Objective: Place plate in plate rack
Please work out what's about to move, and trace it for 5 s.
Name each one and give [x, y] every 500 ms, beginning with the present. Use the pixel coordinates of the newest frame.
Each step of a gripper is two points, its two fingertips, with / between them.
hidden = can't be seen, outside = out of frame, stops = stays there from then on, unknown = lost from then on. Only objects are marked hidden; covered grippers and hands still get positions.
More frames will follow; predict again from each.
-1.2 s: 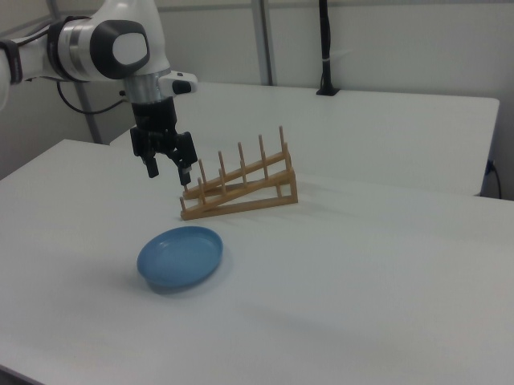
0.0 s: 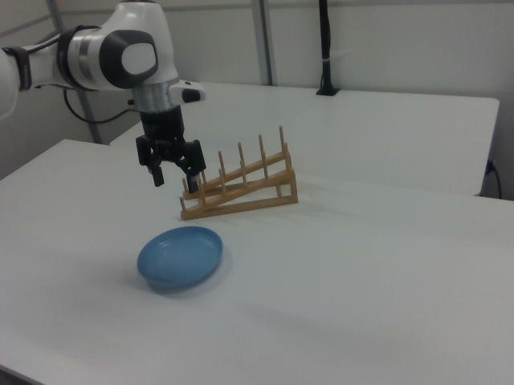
blue plate: [180, 257] [180, 257] [180, 257] [180, 257] [179, 255] [184, 234] [194, 200] [203, 166] [212, 149] [221, 137] [222, 133]
gripper: [194, 192]/[163, 186] [229, 218]/[196, 212] [237, 250]/[209, 245] [232, 260]/[210, 256] [225, 263]/[215, 261] [219, 253]/[215, 253] [222, 221]/[220, 221] [234, 159]/[232, 160] [257, 104]/[255, 105] [244, 104]/[243, 105] [216, 102]/[216, 103]

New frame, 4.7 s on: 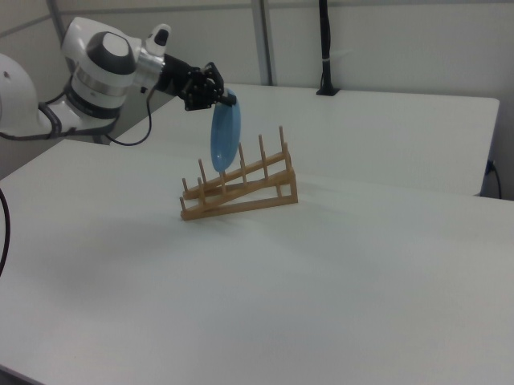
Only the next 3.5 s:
blue plate: [226, 131] [219, 134] [212, 138] [211, 146] [212, 155] [213, 163] stops
gripper: [236, 101]/[235, 102] [210, 109]/[209, 111] [214, 108]/[213, 109] [217, 115]/[216, 116] [216, 133]/[215, 134] [216, 131]/[209, 144] [199, 125]/[185, 141] [162, 143]/[143, 138]

